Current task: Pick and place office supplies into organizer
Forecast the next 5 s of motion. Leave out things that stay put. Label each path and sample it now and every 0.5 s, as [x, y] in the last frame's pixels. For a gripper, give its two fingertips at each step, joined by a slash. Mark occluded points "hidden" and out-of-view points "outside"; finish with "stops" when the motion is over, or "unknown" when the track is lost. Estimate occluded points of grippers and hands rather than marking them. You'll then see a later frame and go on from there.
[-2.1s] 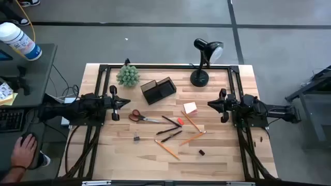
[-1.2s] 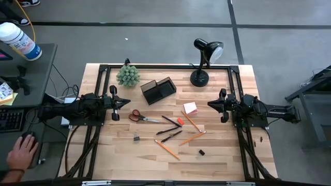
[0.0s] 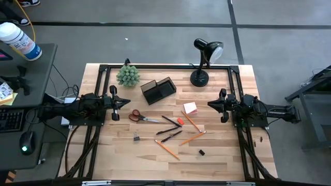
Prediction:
robot's left gripper: [131, 101]/[131, 101] [131, 101]/[131, 101] [131, 101]/[131, 101] [131, 101]/[131, 101] [131, 101]/[131, 101] [130, 96]/[130, 96] [127, 92]/[127, 92] [135, 89]/[135, 89] [146, 93]/[146, 93] [145, 100]/[145, 100] [145, 102]/[145, 102]
robot's right gripper: [207, 104]/[207, 103] [207, 104]/[207, 103] [207, 104]/[207, 103] [207, 104]/[207, 103] [207, 104]/[207, 103] [207, 104]/[207, 103] [210, 95]/[210, 95] [210, 97]/[210, 94] [205, 107]/[204, 100] [196, 112]/[194, 106] [193, 115]/[190, 109]

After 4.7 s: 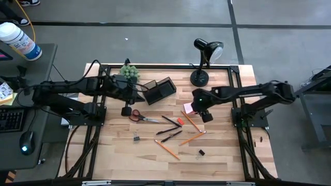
pink sticky note pad: [190, 108] [190, 108] [190, 108] [185, 104] [175, 95] [167, 88] stops
robot's right gripper: [194, 114]/[192, 107] [194, 115]/[191, 109] [193, 112]/[192, 110] [191, 107]/[191, 107] [177, 93]/[177, 93] [170, 87]/[170, 87] [168, 85]/[168, 85] [169, 88]/[168, 87] [169, 89]/[168, 86] [168, 88]/[165, 82] [179, 95]/[180, 89]

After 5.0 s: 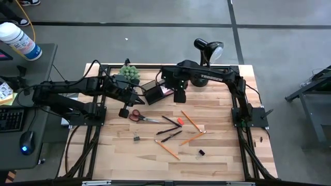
robot's left gripper: [145, 104]/[145, 104] [147, 103]/[147, 103] [152, 103]/[152, 103] [156, 98]/[156, 98] [158, 94]/[158, 94] [158, 92]/[158, 92] [158, 90]/[158, 90] [157, 96]/[157, 96] stops
robot's right gripper: [179, 95]/[180, 89] [193, 116]/[194, 111] [198, 127]/[202, 124] [201, 131]/[204, 128] [198, 130]/[201, 127] [198, 132]/[202, 129] [199, 131]/[202, 128] [199, 131]/[202, 128] [199, 133]/[203, 130] [201, 134]/[204, 132] [201, 134]/[202, 133]

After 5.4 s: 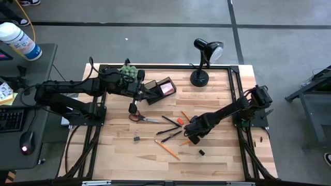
orange pencil: [191, 121] [189, 120] [182, 115] [170, 108] [163, 103] [162, 101] [159, 101] [157, 102] [156, 100] [156, 97] [153, 95]
robot's left gripper: [157, 96]/[157, 96] [157, 96]/[157, 96] [157, 99]/[157, 99] [154, 105]/[154, 105] [155, 99]/[154, 100] [153, 92]/[150, 99] [152, 93]/[147, 96] [152, 90]/[147, 93] [152, 89]/[148, 91] stops
robot's right gripper: [201, 134]/[202, 134] [199, 132]/[199, 131] [194, 125]/[194, 125] [183, 118]/[183, 118] [177, 114]/[177, 114] [177, 112]/[177, 112] [174, 113]/[174, 113] [166, 114]/[166, 114] [166, 110]/[166, 110] stops

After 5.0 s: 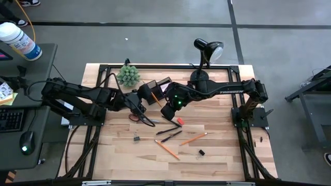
orange pencil: [153, 95] [151, 96] [150, 95] [150, 94] [149, 93] [152, 83] [153, 77] [152, 77] [150, 77] [152, 80] [153, 82]
robot's left gripper: [152, 90]/[150, 91] [152, 90]/[149, 91] [150, 90]/[150, 90] [150, 89]/[149, 89] [148, 89]/[148, 89] [151, 80]/[151, 80] [156, 76]/[156, 76] [153, 80]/[153, 80] [150, 81]/[150, 81] [152, 82]/[152, 83] [151, 82]/[152, 84]
robot's right gripper: [164, 111]/[164, 111] [162, 112]/[162, 112] [162, 112]/[162, 112] [161, 110]/[162, 110] [160, 101]/[164, 95] [171, 80]/[177, 74] stops

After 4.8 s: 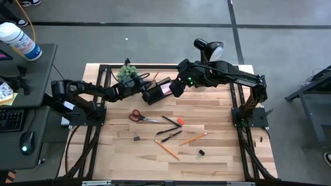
robot's left gripper: [151, 82]/[152, 83] [152, 83]/[154, 85] [158, 79]/[158, 80] [163, 105]/[163, 105] [167, 123]/[167, 123] [167, 120]/[167, 120] [167, 119]/[167, 119] [167, 117]/[167, 117] [167, 116]/[167, 116] [167, 116]/[167, 116] [166, 114]/[166, 114]
robot's right gripper: [172, 81]/[179, 75] [177, 84]/[183, 77] [189, 99]/[194, 92] [203, 130]/[205, 122] [212, 133]/[210, 125] [208, 135]/[206, 128] [208, 136]/[205, 130] [208, 137]/[205, 131] [209, 137]/[207, 133] [208, 136]/[208, 136] [207, 136]/[206, 136]

